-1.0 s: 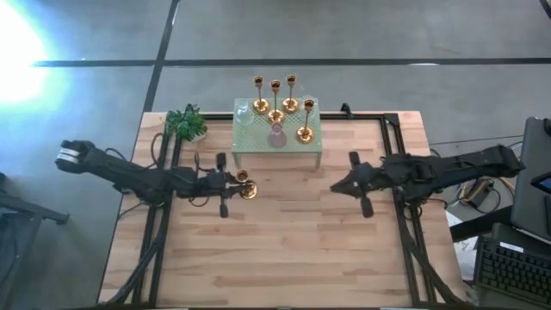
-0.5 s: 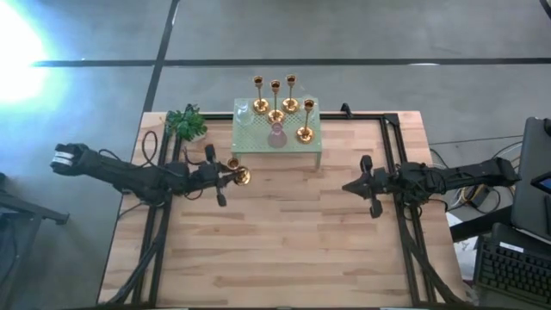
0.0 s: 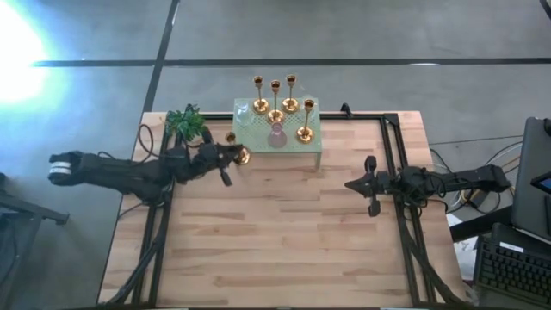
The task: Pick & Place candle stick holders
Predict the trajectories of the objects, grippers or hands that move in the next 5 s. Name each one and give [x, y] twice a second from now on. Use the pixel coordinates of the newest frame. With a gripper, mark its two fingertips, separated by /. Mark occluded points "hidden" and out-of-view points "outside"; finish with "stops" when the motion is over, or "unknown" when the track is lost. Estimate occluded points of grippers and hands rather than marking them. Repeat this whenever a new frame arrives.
gold candlestick holder: [238, 149] [242, 139] [246, 129] [251, 122] stops
robot's left gripper: [242, 146]/[242, 146] [246, 131]/[246, 131] [249, 120]/[249, 120] [254, 118]/[254, 118] [256, 118]/[256, 118] [255, 118]/[255, 118] [255, 119]/[255, 119] [253, 117]/[257, 122] [248, 116]/[257, 126] [245, 137]/[249, 148] [240, 151]/[238, 163]

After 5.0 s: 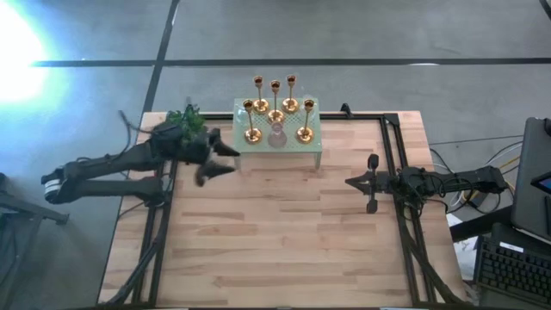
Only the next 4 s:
robot's left gripper: [240, 151]/[238, 163] [206, 177]/[199, 194] [213, 189]/[207, 205] [216, 189]/[212, 205] stops

